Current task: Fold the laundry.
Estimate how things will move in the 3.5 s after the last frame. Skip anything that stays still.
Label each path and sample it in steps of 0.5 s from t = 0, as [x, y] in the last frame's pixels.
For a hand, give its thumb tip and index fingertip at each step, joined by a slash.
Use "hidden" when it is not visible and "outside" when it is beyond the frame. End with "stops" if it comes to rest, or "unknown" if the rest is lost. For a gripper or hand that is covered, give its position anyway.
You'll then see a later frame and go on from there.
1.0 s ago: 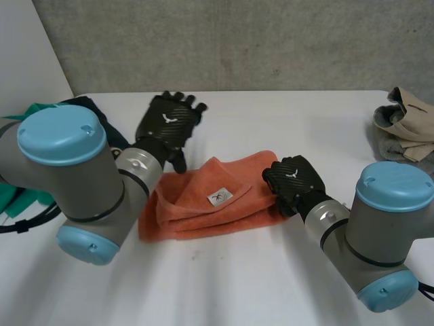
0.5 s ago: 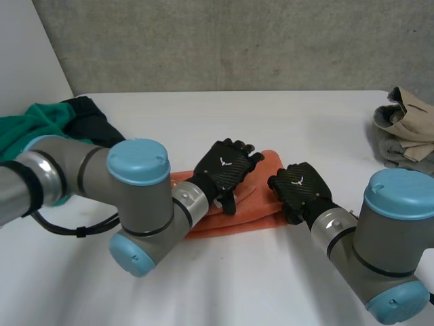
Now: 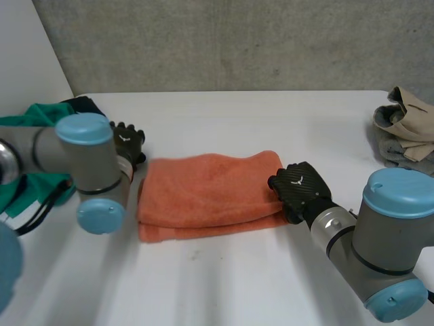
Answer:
orange towel: [212, 196] [253, 208] [241, 213] [221, 216] [221, 216] [221, 216] [221, 213] [221, 208]
left robot hand: [142, 160]/[142, 133] [138, 169]/[148, 110] [144, 167]/[156, 97] [154, 163]/[168, 89] [171, 165]/[196, 88] [187, 167]/[223, 87] [201, 181]/[249, 100] [214, 202]/[272, 122]
right robot hand: [285, 209]/[273, 186] [343, 199]/[327, 175] [291, 202]/[269, 153] [229, 210]/[202, 137] [237, 224]/[207, 159] [245, 239]/[212, 181] [242, 241]/[214, 193] [233, 235]/[214, 197]

